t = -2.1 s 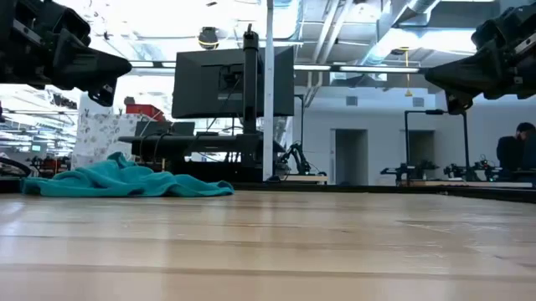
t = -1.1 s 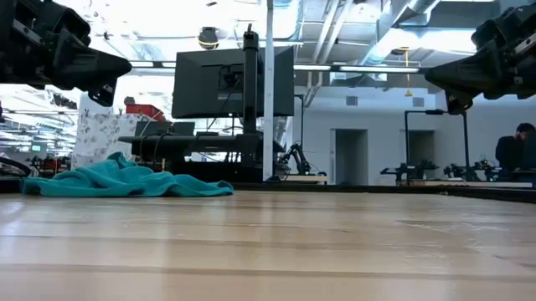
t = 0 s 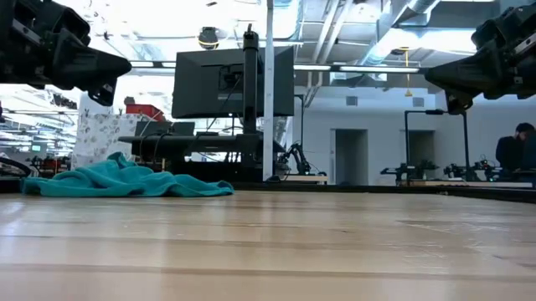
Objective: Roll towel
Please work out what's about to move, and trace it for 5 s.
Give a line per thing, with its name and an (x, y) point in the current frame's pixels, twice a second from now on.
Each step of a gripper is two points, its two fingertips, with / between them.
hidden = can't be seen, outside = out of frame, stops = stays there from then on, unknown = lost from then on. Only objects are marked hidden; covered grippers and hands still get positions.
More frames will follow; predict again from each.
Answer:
teal towel: (124, 181) (124, 181) (124, 181) (124, 181) (124, 181) (143, 183) (214, 188) (230, 189) stops
robot's left gripper: (127, 68)/(125, 66) (156, 71)/(156, 70) (174, 139)/(175, 139) (163, 191)/(165, 191) (150, 172)/(150, 172) (216, 201)/(216, 201) (337, 150)/(337, 150) (233, 89)/(233, 89) (197, 131)/(197, 131) (203, 144)/(203, 143) (191, 194)/(191, 194)
robot's right gripper: (427, 75)/(425, 77) (427, 75)/(425, 77) (427, 75)/(425, 77) (427, 75)/(425, 77) (427, 75)/(425, 77) (427, 75)/(425, 77) (427, 75)/(425, 77) (426, 75)/(424, 77) (424, 42)/(422, 45) (336, 89)/(336, 89) (275, 187)/(275, 187)

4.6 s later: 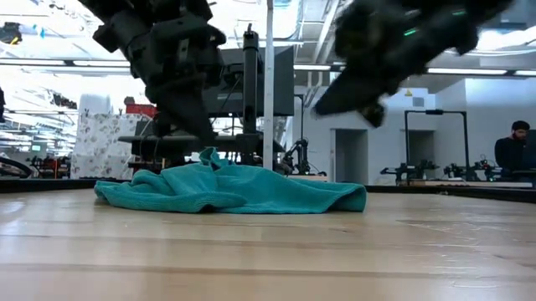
teal towel: (230, 189) (229, 189) (264, 190) (298, 190) (325, 191) (325, 191) (325, 191) (322, 186) (314, 169) (345, 172) (375, 174)
robot's left gripper: (213, 136)/(213, 135) (186, 191)/(186, 191) (135, 165)/(135, 165) (208, 117)/(208, 117) (185, 132)/(185, 132) (175, 136)/(176, 136) (177, 136)/(177, 136) (182, 133)/(182, 133) (207, 120)/(207, 120) (251, 170)/(251, 170) (222, 199)/(222, 199)
robot's right gripper: (311, 114)/(311, 114) (291, 199)/(291, 199) (411, 215)/(411, 215) (364, 103)/(364, 103) (282, 138)/(284, 141) (270, 157)/(282, 152) (286, 169)/(295, 164) (293, 166)/(293, 165) (306, 62)/(306, 62) (327, 79)/(327, 79) (434, 34)/(434, 34)

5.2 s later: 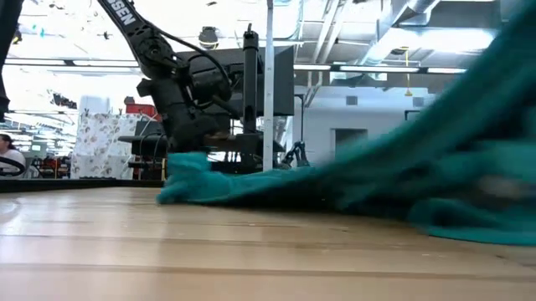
teal towel: (389, 176) (371, 166) (331, 194) (325, 199) (325, 199) (311, 209) (303, 216) (303, 216) (296, 217) (289, 219) (286, 219)
robot's left gripper: (205, 194)/(205, 194) (167, 192)/(167, 192) (173, 169)/(173, 169) (219, 143)/(219, 143) (208, 220)/(208, 220) (99, 252)/(99, 252) (72, 146)/(72, 146) (146, 194)/(146, 194) (102, 253)/(102, 253) (130, 143)/(131, 143) (147, 178)/(147, 178)
robot's right gripper: outside outside outside (496, 98)/(509, 113) (452, 207)/(460, 211) (517, 210)/(514, 199) (417, 127)/(419, 140) (288, 158)/(299, 173) (324, 184)/(331, 184) (352, 125)/(356, 134) (455, 143)/(453, 164)

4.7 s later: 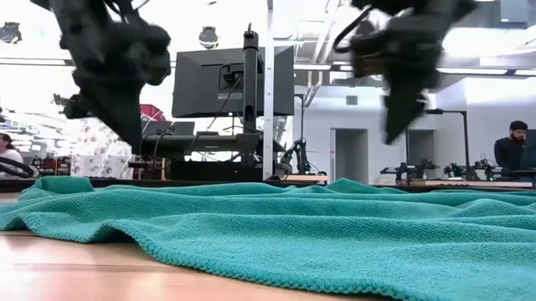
teal towel: (286, 219) (286, 219) (283, 219) (291, 219) (328, 221) (355, 224) (345, 221) (345, 221) (345, 221) (342, 218) (342, 211)
robot's left gripper: (138, 146)/(138, 146) (131, 194)/(131, 194) (94, 186)/(94, 186) (155, 142)/(155, 142) (172, 201)/(172, 201) (207, 192)/(207, 192) (214, 135)/(214, 135) (184, 153)/(184, 153) (210, 193)/(210, 193) (212, 191)/(212, 191) (198, 200)/(198, 200)
robot's right gripper: (389, 130)/(389, 143) (479, 176)/(479, 196) outside (494, 192)/(496, 208) outside (474, 243)/(502, 272) (310, 131)/(319, 143) (285, 145)/(292, 148) (276, 159)/(282, 163) (263, 180)/(270, 187) (284, 186)/(291, 190)

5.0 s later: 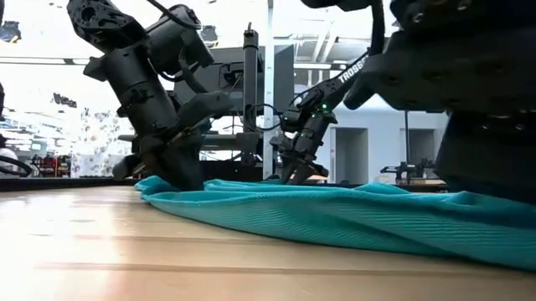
teal towel: (342, 211) (327, 212) (312, 214) (312, 214) (312, 214) (312, 222) (280, 227) (248, 230) (230, 232) stops
robot's left gripper: (198, 200)/(198, 200) (116, 210)/(116, 210) (123, 150)/(123, 149) (171, 99)/(172, 95) (169, 125)/(169, 84) (373, 218)/(416, 186) outside outside outside outside outside
robot's right gripper: (284, 186)/(291, 190) (283, 177)/(289, 182) (287, 135)/(291, 141) (364, 98)/(360, 112) (453, 135)/(452, 148) (534, 197)/(523, 197) outside outside outside outside outside

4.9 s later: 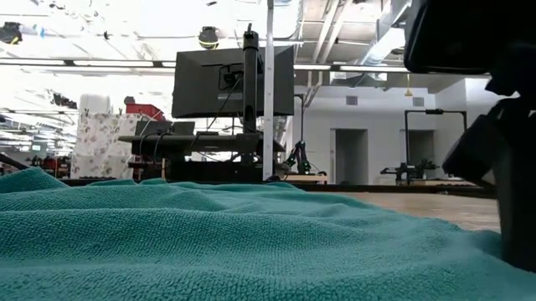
teal towel: (230, 232) (241, 232) (260, 227) (260, 227) (260, 227) (257, 228) (253, 228) stops
robot's left gripper: outside outside outside (73, 49)/(80, 43) (144, 166)/(150, 164) (151, 198)/(157, 197) (157, 174)/(162, 174) (167, 169)/(170, 168) (180, 174)/(187, 173) (179, 181)/(186, 181) (176, 169)/(183, 169)
robot's right gripper: outside/(527, 276) outside outside (323, 114)/(330, 127) (300, 162)/(310, 169) (297, 190)/(308, 196) (286, 170)/(295, 178) (303, 175)/(311, 181) (286, 169)/(295, 176) (287, 172)/(297, 179) (301, 180)/(312, 186)

